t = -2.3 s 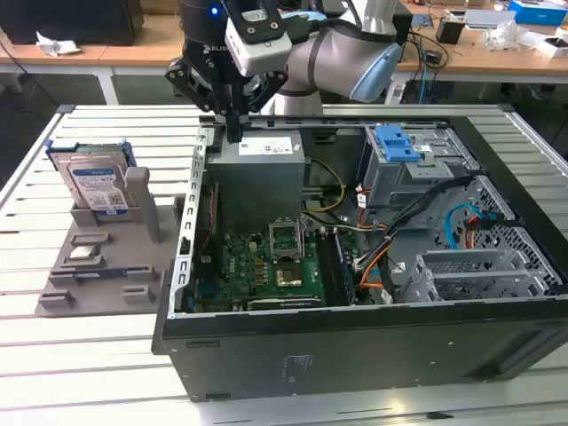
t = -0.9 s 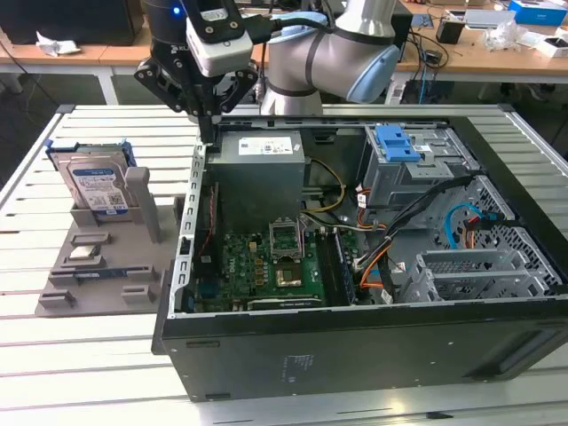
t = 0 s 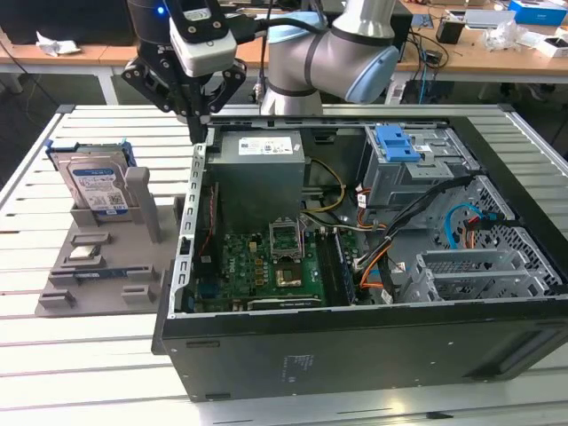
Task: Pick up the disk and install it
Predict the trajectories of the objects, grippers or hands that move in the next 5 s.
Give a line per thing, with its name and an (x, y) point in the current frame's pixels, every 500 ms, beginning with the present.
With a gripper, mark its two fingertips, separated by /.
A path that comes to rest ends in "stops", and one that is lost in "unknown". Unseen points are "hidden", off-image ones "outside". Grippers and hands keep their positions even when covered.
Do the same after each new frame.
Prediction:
gripper: (196, 136)/(196, 136) (187, 136)/(187, 136) (180, 136)/(179, 136) (170, 136)/(169, 136) (163, 136)/(162, 136) (153, 136)/(153, 136) (146, 136)/(145, 136) (133, 137)/(132, 137) (124, 137)/(124, 137) (117, 137)/(117, 137) (110, 137)/(109, 137)

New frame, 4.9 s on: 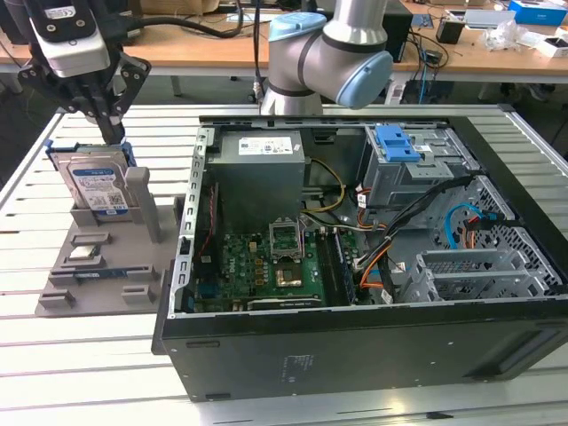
gripper: (111, 137)/(111, 137) (103, 137)/(103, 137) (94, 137)/(94, 137) (84, 137)/(84, 137) (71, 137)/(71, 137) (54, 137)/(53, 137) (43, 137)/(43, 137) (34, 137)/(33, 137) (28, 135)/(27, 135) stops

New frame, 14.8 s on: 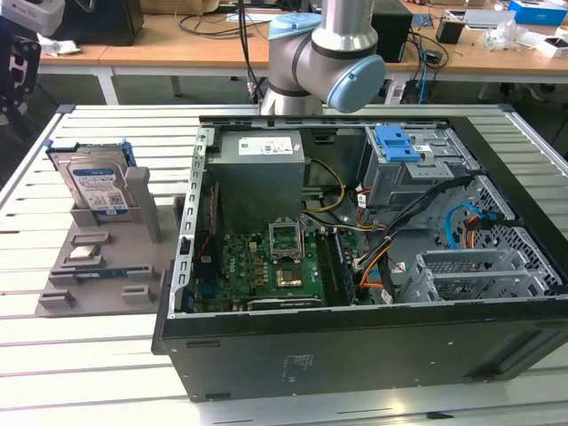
gripper: (17, 133)/(17, 133) (17, 133)/(17, 133) (17, 133)/(16, 133) (16, 133)/(16, 134) (16, 133)/(16, 134) (15, 134)/(15, 134) (14, 134)/(14, 134) (14, 134)/(14, 134) (18, 131)/(11, 138) (23, 122)/(3, 144) (25, 120)/(4, 142)

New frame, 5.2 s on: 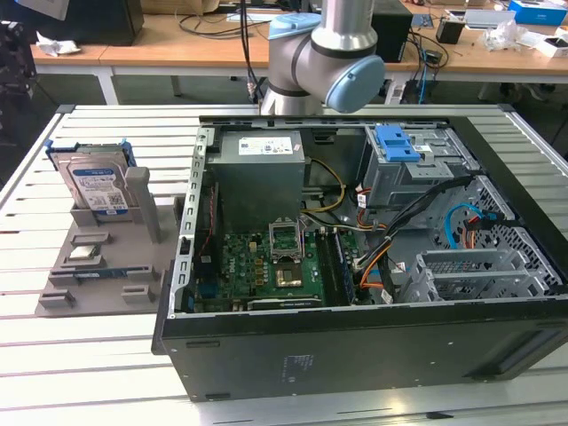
gripper: (27, 117)/(7, 139) (33, 111)/(15, 131) (39, 114)/(21, 134) (44, 117)/(27, 137) (47, 120)/(32, 140) (54, 124)/(41, 144) (59, 128)/(47, 148) (64, 130)/(53, 149) (70, 134)/(60, 152) (75, 140)/(65, 158) (78, 147)/(69, 165)

